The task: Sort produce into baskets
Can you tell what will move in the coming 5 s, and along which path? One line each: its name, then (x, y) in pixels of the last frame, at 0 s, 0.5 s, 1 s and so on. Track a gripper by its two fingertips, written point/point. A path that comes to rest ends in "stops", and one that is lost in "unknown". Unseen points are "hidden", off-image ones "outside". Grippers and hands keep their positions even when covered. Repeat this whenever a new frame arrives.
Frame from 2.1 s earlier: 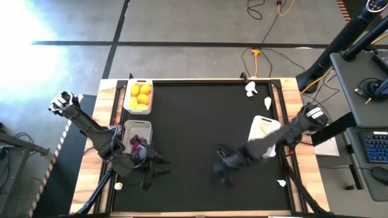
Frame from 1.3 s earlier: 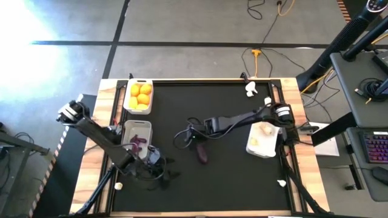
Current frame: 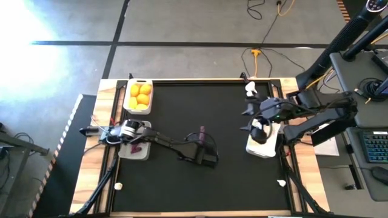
long purple sweet potato: (202, 137) (180, 128) (146, 128) (140, 132) (141, 147) stops
left gripper: (199, 142)/(205, 143) (176, 130)/(183, 132) (143, 130)/(150, 132) (137, 134)/(145, 136) (145, 135)/(155, 140) (178, 123)/(182, 132) (183, 124)/(187, 134) (185, 124)/(189, 135) (182, 121)/(185, 132) (178, 125)/(181, 136) (171, 126)/(173, 137)
right gripper: (241, 114)/(239, 128) (249, 118)/(248, 130) (233, 126)/(232, 137) (223, 134)/(227, 146) (235, 153)/(242, 163) (267, 182)/(275, 188) (273, 181)/(280, 188) (277, 182)/(283, 188) (263, 161)/(267, 168) (257, 134)/(260, 140) (262, 116)/(265, 123)

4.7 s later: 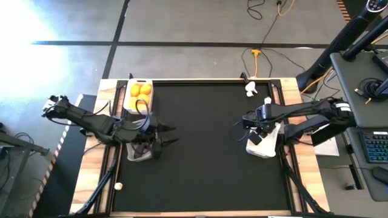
white garlic bulb: (267, 103) (267, 103) (267, 103) (267, 103) hidden hidden hidden hidden (262, 134) stops
left gripper: (176, 128)/(179, 139) (167, 125)/(169, 136) (160, 122)/(161, 133) (160, 119)/(162, 130) (160, 115)/(163, 125) stops
right gripper: (260, 125)/(262, 132) (262, 111)/(267, 117) (264, 99)/(271, 104) (264, 101)/(271, 102) (263, 101)/(270, 103) (261, 102)/(268, 104) (259, 106)/(265, 110) (257, 112)/(262, 118) (255, 118)/(259, 126) (251, 108)/(258, 114) (247, 96)/(257, 97)

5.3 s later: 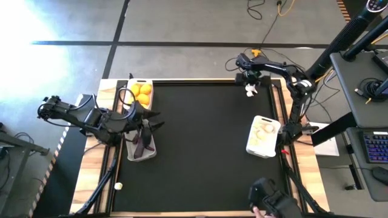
white garlic bulb with stem: (251, 87) (250, 88) (252, 102) hidden hidden hidden (269, 128) stops
left gripper: (161, 113)/(164, 122) (161, 112)/(164, 122) (159, 112)/(162, 122) (161, 116)/(163, 126) (162, 122)/(163, 132) (163, 127)/(164, 138) (164, 131)/(164, 143) (163, 126)/(165, 138) (165, 120)/(167, 131) (166, 125)/(166, 137) (165, 137)/(163, 151)
right gripper: (244, 88)/(257, 87) (246, 88)/(254, 87) (247, 102)/(255, 100) (263, 125)/(266, 132) (257, 114)/(262, 119) (250, 102)/(259, 106) (245, 94)/(255, 96) (246, 95)/(253, 96) (243, 98)/(250, 98) (249, 108)/(253, 111) (259, 124)/(261, 130)

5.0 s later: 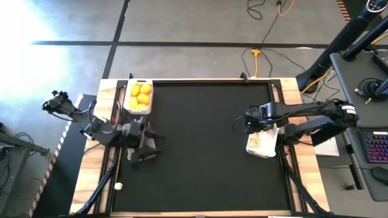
cream garlic bulb: (118, 186) (118, 186) hidden hidden hidden hidden hidden hidden (207, 149) (206, 150) hidden
left gripper: (165, 137)/(163, 151) (159, 170)/(158, 180) (129, 188)/(123, 197) (125, 186)/(118, 192) (123, 185)/(116, 190) (122, 185)/(116, 190) (132, 194)/(127, 198) (164, 176)/(159, 181) (200, 151)/(197, 157) (202, 144)/(198, 154) (184, 134)/(186, 144)
right gripper: (259, 124)/(261, 130) (258, 121)/(259, 131) (247, 122)/(244, 137) (243, 135)/(243, 149) (242, 140)/(243, 154) (241, 140)/(243, 154) (241, 140)/(243, 153) (236, 149)/(238, 162) (229, 161)/(233, 173) (216, 156)/(220, 168) (205, 150)/(210, 159)

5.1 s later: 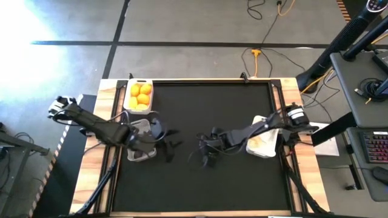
left gripper: (179, 131)/(183, 142) (174, 130)/(178, 141) (169, 129)/(172, 141) (161, 127)/(162, 139) (155, 123)/(155, 135) (153, 127)/(152, 139) (152, 130)/(150, 142) (150, 127)/(150, 135) (149, 123)/(149, 129) (148, 120)/(149, 126) (147, 118)/(150, 125)
right gripper: (202, 149)/(209, 157) (217, 141)/(221, 148) (231, 132)/(233, 139) (255, 128)/(256, 134) (260, 128)/(262, 135) (258, 126)/(259, 136) (254, 124)/(255, 136) (249, 120)/(250, 132) (244, 117)/(245, 128) (246, 117)/(247, 127) (253, 117)/(255, 128)

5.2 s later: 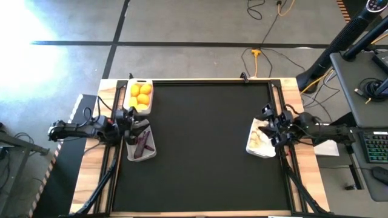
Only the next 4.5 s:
left gripper: (147, 117)/(150, 125) (152, 120)/(153, 130) (155, 122)/(154, 133) (156, 123)/(155, 134) stops
right gripper: (255, 117)/(258, 128) (247, 123)/(248, 133) (243, 125)/(244, 134) stops

